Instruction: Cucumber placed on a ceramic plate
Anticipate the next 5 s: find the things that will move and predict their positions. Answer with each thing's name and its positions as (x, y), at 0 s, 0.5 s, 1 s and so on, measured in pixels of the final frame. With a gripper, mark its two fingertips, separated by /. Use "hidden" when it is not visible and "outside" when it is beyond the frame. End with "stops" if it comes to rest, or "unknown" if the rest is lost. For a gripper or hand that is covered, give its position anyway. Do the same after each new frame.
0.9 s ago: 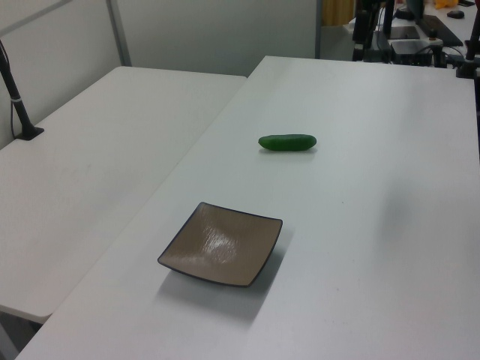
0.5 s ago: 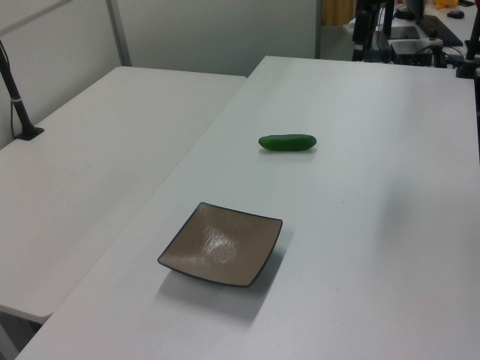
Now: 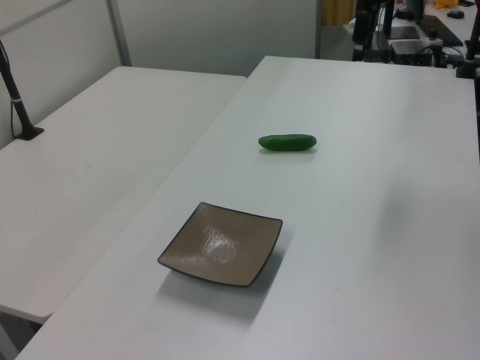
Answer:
green cucumber: (287, 142) (287, 142) (287, 142) (287, 142) (287, 142) (287, 142) (287, 142) (287, 142) (288, 141) (288, 131) (313, 98)
gripper: (366, 49)/(358, 61) (367, 51)/(359, 63) (369, 61)/(363, 74) (354, 76)/(351, 90) (317, 81)/(310, 95) (302, 106)/(295, 122) (297, 129)/(291, 146) (296, 137)/(291, 153) (293, 142)/(291, 150) (292, 132)/(290, 140) (318, 96)/(316, 103)

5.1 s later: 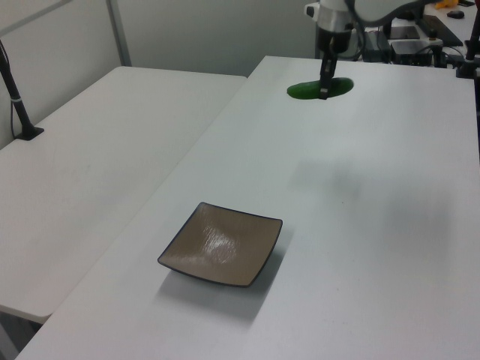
green cucumber: (320, 88) (333, 83) (322, 99) (268, 141) (236, 197) (230, 236) (226, 245) stops
gripper: (325, 92)/(323, 99) (338, 86)/(337, 93) (326, 104)/(324, 110) (273, 146)/(268, 152) (240, 203)/(235, 210) (234, 240)/(229, 248) (233, 239)/(225, 252) (226, 221)/(215, 236) (239, 152)/(224, 165) (300, 85)/(283, 95) (368, 46)/(349, 55)

